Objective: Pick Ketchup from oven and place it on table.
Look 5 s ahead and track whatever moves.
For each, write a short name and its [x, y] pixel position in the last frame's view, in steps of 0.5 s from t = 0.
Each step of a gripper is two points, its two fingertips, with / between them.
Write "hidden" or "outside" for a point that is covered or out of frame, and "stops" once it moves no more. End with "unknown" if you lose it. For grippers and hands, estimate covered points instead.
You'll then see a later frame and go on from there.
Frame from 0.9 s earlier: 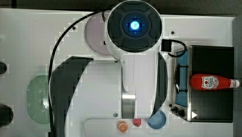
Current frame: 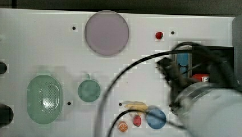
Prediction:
red ketchup bottle: [213, 82] [213, 82] [213, 82] hidden hidden hidden hidden [157, 39] [137, 59] [145, 78] [146, 75]
gripper: [179, 96]/[163, 68] [219, 100]/[215, 76] [223, 97]/[223, 76] [206, 91]/[206, 72] [206, 93]/[206, 79] [212, 95]/[212, 80] [219, 74]/[215, 56] [156, 57]/[144, 38] [115, 72]/[103, 61] [131, 89]/[123, 79] [132, 83]/[124, 73]

